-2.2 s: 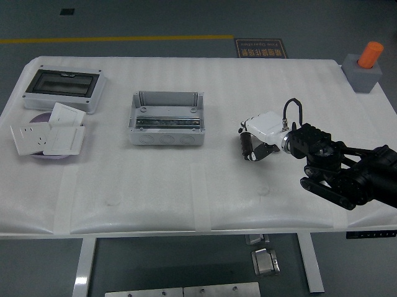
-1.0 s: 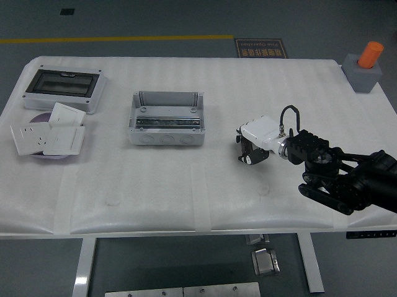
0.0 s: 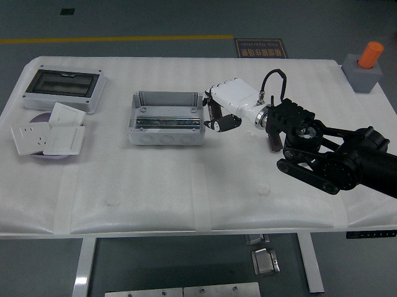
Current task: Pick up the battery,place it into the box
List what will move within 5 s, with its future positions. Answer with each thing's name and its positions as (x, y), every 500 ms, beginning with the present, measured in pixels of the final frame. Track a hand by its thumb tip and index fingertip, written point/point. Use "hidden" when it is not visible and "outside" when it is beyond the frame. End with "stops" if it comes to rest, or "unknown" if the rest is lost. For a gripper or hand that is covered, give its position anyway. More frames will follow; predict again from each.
dark cylindrical battery: (215, 110) (214, 172) (201, 165) (205, 166) (203, 166) (203, 166) (203, 166) (203, 166) (204, 166) (203, 158) (190, 126)
white robot hand: (205, 123)/(204, 104) (178, 105)/(176, 92) (209, 99)/(209, 84) (228, 126)/(236, 101) (216, 156)/(226, 122) (204, 173)/(210, 137) (199, 177)/(201, 143) (196, 181)/(200, 150) (197, 180)/(199, 153) (196, 170)/(198, 146) (182, 139)/(185, 115)

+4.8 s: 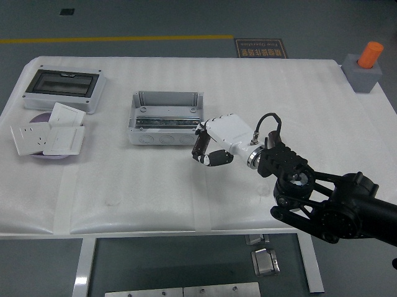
dark cylindrical battery: (201, 144) (173, 100) (181, 100) (184, 128) stops
dark cylindrical battery: (275, 141) hidden hidden (275, 141) (275, 141) (275, 141) (275, 141) (275, 141) (275, 141) (275, 142) (265, 134)
white robot hand: (194, 157)/(196, 133) (164, 113)/(167, 88) (171, 111)/(177, 90) (174, 124)/(178, 92) (203, 118)/(212, 79) (262, 147)/(264, 108) (277, 152)/(276, 118) (277, 155)/(275, 125) (272, 156)/(271, 128) (272, 154)/(271, 130) (263, 145)/(261, 122)

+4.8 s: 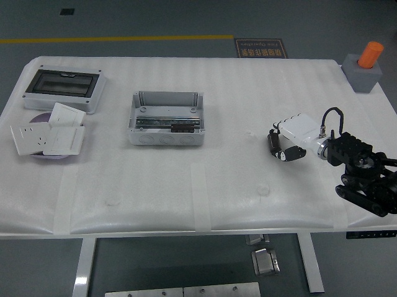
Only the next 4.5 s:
dark cylindrical battery: (274, 144) (251, 120) (207, 103) (181, 105) (178, 116) (179, 124) stops
white robot hand: (273, 154)/(270, 132) (249, 131)/(247, 108) (206, 116)/(204, 90) (179, 117)/(179, 91) (176, 122)/(179, 91) (181, 116)/(189, 80) (206, 107)/(220, 70) (227, 106)/(242, 74) (233, 109)/(248, 82) (234, 111)/(249, 87)

